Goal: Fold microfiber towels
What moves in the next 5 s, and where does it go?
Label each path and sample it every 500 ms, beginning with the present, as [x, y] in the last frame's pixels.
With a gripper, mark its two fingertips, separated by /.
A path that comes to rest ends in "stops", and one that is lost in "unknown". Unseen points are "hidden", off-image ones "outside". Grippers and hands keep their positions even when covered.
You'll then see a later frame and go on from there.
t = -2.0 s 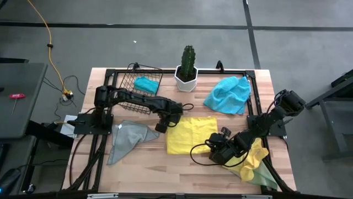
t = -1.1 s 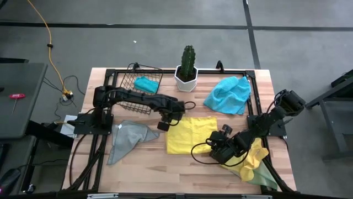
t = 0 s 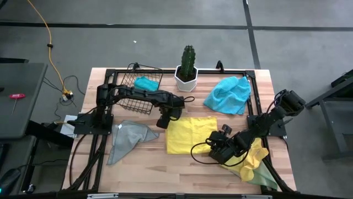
robot's right gripper: [209, 143]/[212, 137] [209, 143]/[212, 137] [209, 143]/[212, 137] [209, 142]/[212, 137] [214, 123]/[217, 118] [212, 117]/[216, 114] [213, 117]/[217, 113] [211, 117]/[214, 114] [212, 118]/[213, 117] [214, 116]/[218, 113] [211, 121]/[216, 118]

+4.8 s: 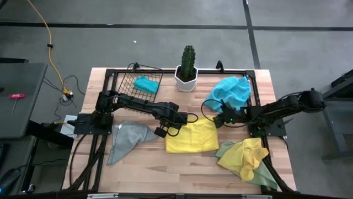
robot's right gripper: [212, 119]/[217, 116] [207, 123]/[210, 120] [211, 121]/[215, 117] [213, 118]/[218, 115] [208, 119]/[212, 116] [206, 126]/[209, 122] [207, 124]/[210, 120] [205, 123]/[208, 120] [207, 121]/[211, 118] [208, 118]/[211, 116] [210, 115]/[210, 115]

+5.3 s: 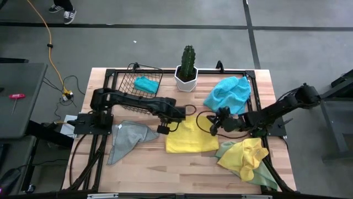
robot's left gripper: [169, 118]/[169, 118] [165, 124]/[165, 124] [166, 141]/[166, 141] [166, 146]/[166, 146] [168, 150]/[168, 150] [165, 138]/[165, 138] [164, 131]/[164, 131] [164, 127]/[164, 127] stops
robot's right gripper: [206, 117]/[206, 117] [206, 126]/[206, 126] [210, 141]/[210, 141] [214, 144]/[214, 144] [215, 146]/[215, 146] [212, 135]/[212, 135] [210, 128]/[210, 128] [214, 127]/[214, 127] [220, 129]/[220, 129] [215, 126]/[215, 126] [214, 125]/[214, 125]

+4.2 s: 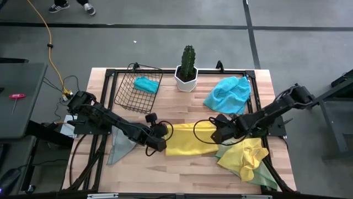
robot's left gripper: [164, 127]/[164, 127] [161, 127]/[161, 127] [163, 126]/[163, 126] [163, 122]/[164, 125] [171, 134]/[171, 141] [170, 147]/[169, 155] [170, 151]/[169, 158] [174, 152]/[173, 159] [178, 154]/[177, 161] [175, 148]/[174, 155] [173, 142]/[172, 148]
robot's right gripper: [218, 128]/[218, 128] [214, 126]/[214, 126] [213, 125]/[214, 124] [211, 122]/[215, 117] [202, 122]/[206, 115] [199, 131]/[201, 124] stops

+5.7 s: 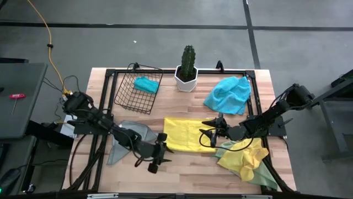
robot's left gripper: [174, 153]/[172, 160] [170, 147]/[169, 153] [164, 146]/[163, 153] [165, 147]/[164, 153] [166, 144]/[165, 150] [166, 144]/[165, 150] [165, 144]/[165, 151] [165, 147]/[165, 150] [166, 148]/[166, 148] [168, 144]/[168, 144] [167, 131]/[167, 131]
robot's right gripper: [199, 130]/[201, 123] [199, 129]/[201, 123] [199, 129]/[202, 123] [199, 131]/[201, 125] [200, 145]/[201, 138] [209, 154]/[209, 147] [212, 155]/[213, 150] [213, 153]/[213, 151] [214, 149]/[214, 149] [214, 147]/[214, 147] [216, 135]/[216, 135]

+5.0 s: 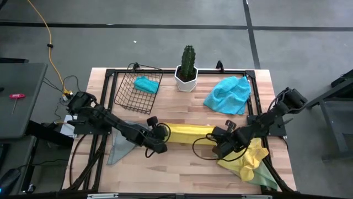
robot's left gripper: [167, 131]/[167, 131] [168, 127]/[168, 127] [168, 123]/[169, 124] [168, 121]/[169, 121] [164, 115]/[166, 120] [170, 130]/[169, 137] [167, 132]/[165, 140] [166, 136]/[164, 144] [166, 134]/[165, 142] [166, 131]/[166, 139] [166, 125]/[166, 132]
robot's right gripper: [216, 135]/[216, 135] [216, 131]/[216, 131] [215, 130]/[215, 130] [214, 129]/[215, 127] [213, 127]/[217, 121] [224, 129]/[229, 125] [224, 133]/[229, 130] [221, 136]/[226, 134] [220, 135]/[225, 133] [220, 134]/[225, 133] [216, 132]/[221, 131]

